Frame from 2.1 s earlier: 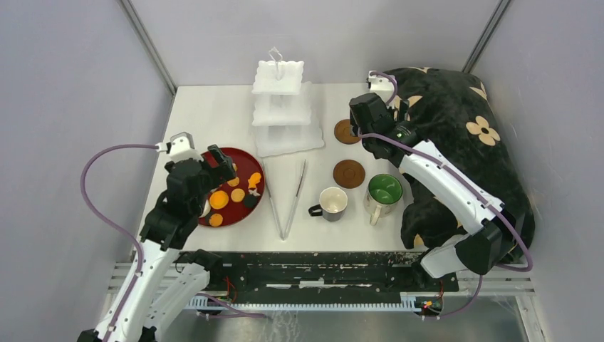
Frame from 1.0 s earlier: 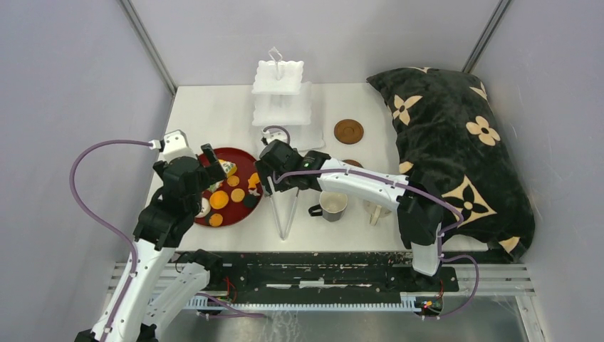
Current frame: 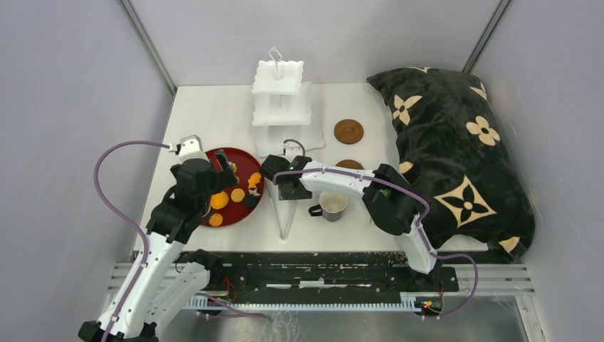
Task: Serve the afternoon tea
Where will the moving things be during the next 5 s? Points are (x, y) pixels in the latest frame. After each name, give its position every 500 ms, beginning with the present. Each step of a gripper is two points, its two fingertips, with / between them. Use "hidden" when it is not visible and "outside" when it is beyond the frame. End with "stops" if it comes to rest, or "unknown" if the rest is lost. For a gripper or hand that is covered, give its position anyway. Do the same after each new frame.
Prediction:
robot's right gripper: (289, 196)/(305, 195) (296, 199)/(298, 199) (307, 194)/(307, 194) (301, 187)/(316, 180) (291, 200)/(313, 189) (290, 207)/(311, 194) (294, 202)/(306, 195) (284, 204)/(295, 199) (275, 206)/(293, 197) (270, 203)/(294, 195) (261, 199)/(287, 192)

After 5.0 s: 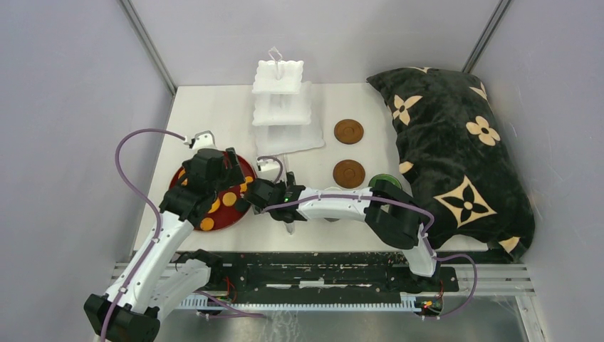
metal tongs: (282, 195) (282, 195) (282, 195) (284, 197) (289, 202) (291, 204) (293, 205) (293, 206) (299, 203) (298, 199) (296, 197)
round red tray: (212, 191) (212, 191) (212, 191) (212, 191) (212, 191) (212, 191) (212, 191) (213, 191) (222, 187) (229, 185) (232, 184)
yellow cake slice: hidden hidden hidden hidden (219, 171) (219, 171) (219, 171) (219, 171) (231, 167) (240, 166) (242, 166)
small brown cookie: hidden hidden hidden hidden (225, 184) (225, 184) (225, 184) (225, 184) (235, 181) (243, 180) (245, 180)
orange fish-shaped pastry: (246, 183) (246, 183) (246, 183) (246, 183) (246, 183) (246, 183) (246, 183) (247, 183) (256, 182) (263, 184) (265, 185)
orange glazed donut: (189, 177) (189, 177) (189, 177) (189, 177) (189, 177) (189, 177) (189, 177) (189, 176) (200, 170) (209, 167) (212, 166)
green striped cake: hidden hidden hidden hidden (206, 185) (206, 185) (206, 185) (206, 185) (216, 180) (224, 178) (226, 178)
white iced donut: hidden hidden hidden hidden (191, 211) (191, 211) (191, 211) (191, 210) (198, 204) (205, 201) (207, 201)
large round orange biscuit: (210, 203) (210, 203) (210, 203) (210, 203) (210, 203) (210, 203) (210, 203) (211, 203) (218, 199) (225, 197) (227, 197)
robot's left gripper: (211, 178)/(238, 169) (211, 179)/(239, 171) (213, 180)/(240, 172) (215, 178)/(242, 170) (193, 158)/(216, 143) (171, 165)/(188, 147) (162, 192)/(173, 172) (165, 202)/(171, 180) (175, 192)/(182, 169) (183, 188)/(190, 166) (184, 183)/(192, 160)
robot's right gripper: (261, 199)/(287, 192) (267, 200)/(292, 193) (272, 201)/(290, 196) (289, 203)/(289, 203) (291, 203)/(291, 203) (294, 200)/(294, 200) (296, 205)/(296, 205) (296, 208)/(297, 208) (303, 206)/(303, 206) (303, 202)/(303, 201) (297, 199)/(298, 197)

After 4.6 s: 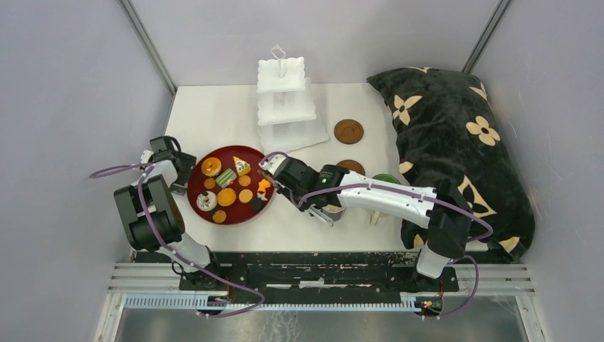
metal tongs: (296, 197) (296, 197) (296, 196) (295, 196) (290, 188) (285, 185) (281, 184) (279, 185) (281, 185) (284, 180) (320, 159)
round red tray: (231, 184) (232, 185) (232, 185) (233, 185) (233, 185) (234, 186) (237, 189) (239, 190) stops
yellow cake slice: (242, 165) (242, 166) (243, 166) (243, 166) (243, 166) (245, 168) (248, 169) (251, 170) (252, 170) (251, 163) (287, 133)
orange fish-shaped pastry: (264, 185) (265, 185) (265, 185) (266, 185) (266, 185) (267, 188) (269, 191) (271, 194) stops
orange glazed donut: (211, 166) (212, 166) (213, 166) (213, 166) (213, 167) (215, 168) (219, 169) stops
robot's left gripper: (186, 187)/(194, 165) (180, 180)/(189, 158) (179, 187)/(190, 167) (182, 185)/(193, 165) (186, 185)/(197, 165) (187, 185)/(198, 165) (191, 186)/(202, 166) (193, 186)/(205, 166) (194, 186)/(207, 166) (181, 162)/(197, 140) (191, 150)/(213, 132)
robot's right gripper: (298, 200)/(299, 199) (299, 199)/(300, 198) (300, 198)/(301, 196) (296, 198)/(300, 194) (291, 191)/(297, 185) (286, 190)/(293, 182) (282, 192)/(290, 182) (278, 191)/(286, 181) (281, 190)/(287, 184) (285, 183)/(290, 176) (318, 161)/(325, 155)

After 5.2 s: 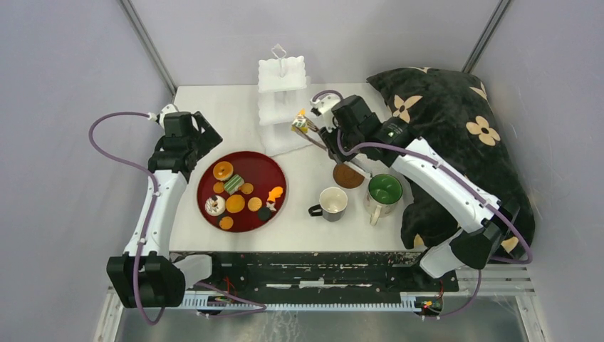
metal tongs: (333, 151) (340, 124) (335, 113) (328, 108) (323, 108) (319, 110) (318, 114) (322, 118) (334, 124) (317, 148) (292, 175)
yellow cake slice: (300, 122) (315, 95) (313, 86) (307, 85) (302, 88) (299, 90) stops
robot's left gripper: (194, 153)/(216, 136) (200, 154)/(224, 139) (201, 152)/(224, 138) (202, 150)/(225, 136) (200, 151)/(224, 136) (199, 152)/(223, 138) (198, 152)/(222, 138) (197, 154)/(222, 140) (198, 154)/(222, 140) (198, 156)/(222, 141) (195, 167)/(218, 150)
robot's right gripper: (332, 154)/(339, 147) (340, 127)/(348, 122) (335, 116)/(342, 111) (327, 112)/(334, 107) (321, 111)/(329, 107) (317, 115)/(324, 111) (314, 119)/(325, 113) (317, 120)/(329, 113) (331, 128)/(335, 125) (316, 150)/(319, 148) (286, 196)/(288, 193)

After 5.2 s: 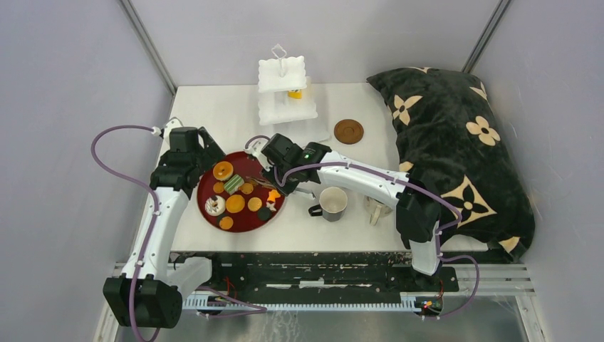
metal tongs: (280, 187) (278, 189) (275, 193) (274, 193) (277, 192) (286, 181) (297, 168) (307, 155) (302, 154) stops
small brown cookie: (247, 188) (247, 188) (247, 188) (248, 187) (251, 185) (262, 172) (274, 156) (286, 141) (282, 142) stops
robot's right gripper: (280, 191)/(283, 187) (277, 195)/(282, 188) (276, 199)/(283, 189) (273, 199)/(280, 190) (276, 197)/(281, 189) (277, 186)/(283, 179) (300, 165)/(307, 159) (307, 157)/(315, 152) (298, 157)/(306, 153) stops

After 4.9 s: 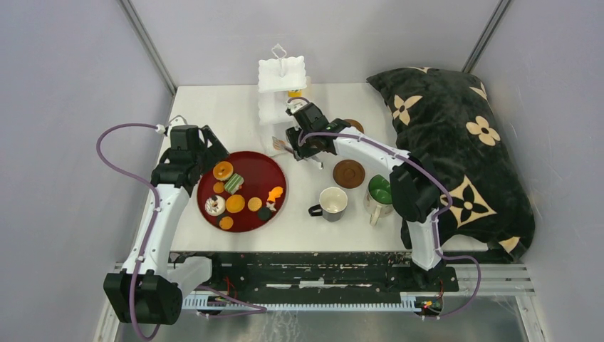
metal tongs: (297, 152) (300, 172) (303, 191) (302, 193) (296, 187) (293, 183) (294, 184) (295, 185) (294, 187) (293, 188) (297, 176)
orange fish-shaped pastry: (275, 194) (275, 194) (275, 194) (273, 190) (269, 184) (267, 179) (267, 179) (267, 179) (267, 179) (267, 178) (269, 163)
robot's right gripper: (296, 155)/(307, 150) (310, 163)/(314, 161) (298, 197)/(301, 193) (305, 200)/(308, 196) (289, 190)/(292, 186) (293, 187)/(298, 180) (296, 192)/(302, 183) (295, 193)/(302, 182) (293, 196)/(300, 186) (294, 193)/(299, 186) (306, 172)/(312, 165)

